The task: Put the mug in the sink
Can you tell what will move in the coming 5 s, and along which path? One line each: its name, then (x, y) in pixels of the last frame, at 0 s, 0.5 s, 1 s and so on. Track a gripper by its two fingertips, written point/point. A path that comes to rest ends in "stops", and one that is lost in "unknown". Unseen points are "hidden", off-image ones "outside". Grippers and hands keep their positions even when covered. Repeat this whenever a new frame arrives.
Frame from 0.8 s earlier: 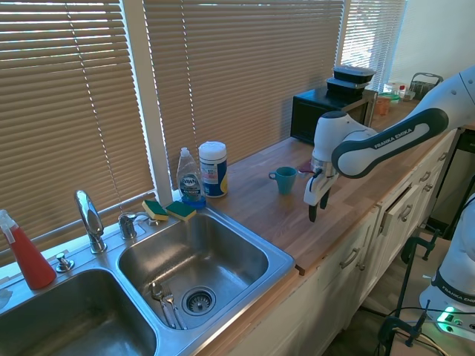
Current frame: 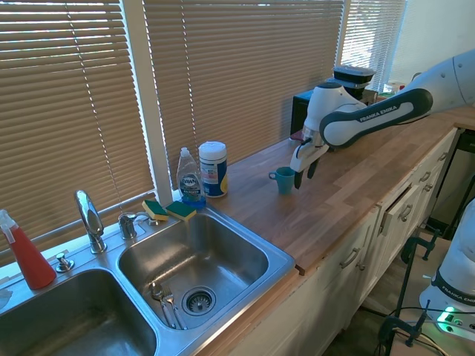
teal mug: (284, 180) (284, 180) (284, 180) (284, 180) (284, 181) (284, 182) (276, 178) (251, 186) (221, 210) (217, 234) (212, 257)
robot gripper: (298, 188)/(310, 178) (285, 188)/(298, 177) (272, 189)/(287, 178) (274, 190)/(287, 180) (276, 191)/(285, 182) (278, 189)/(281, 186) (270, 184)/(273, 181) (244, 193)/(247, 190) (214, 219)/(217, 215) (210, 242)/(213, 238) (206, 265)/(209, 261)

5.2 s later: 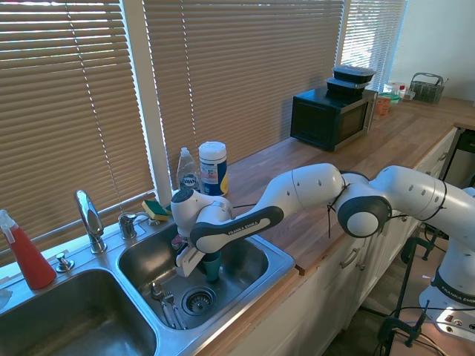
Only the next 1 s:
robot gripper: (204, 274)/(208, 270) (202, 272)/(208, 265) (194, 271)/(206, 262)

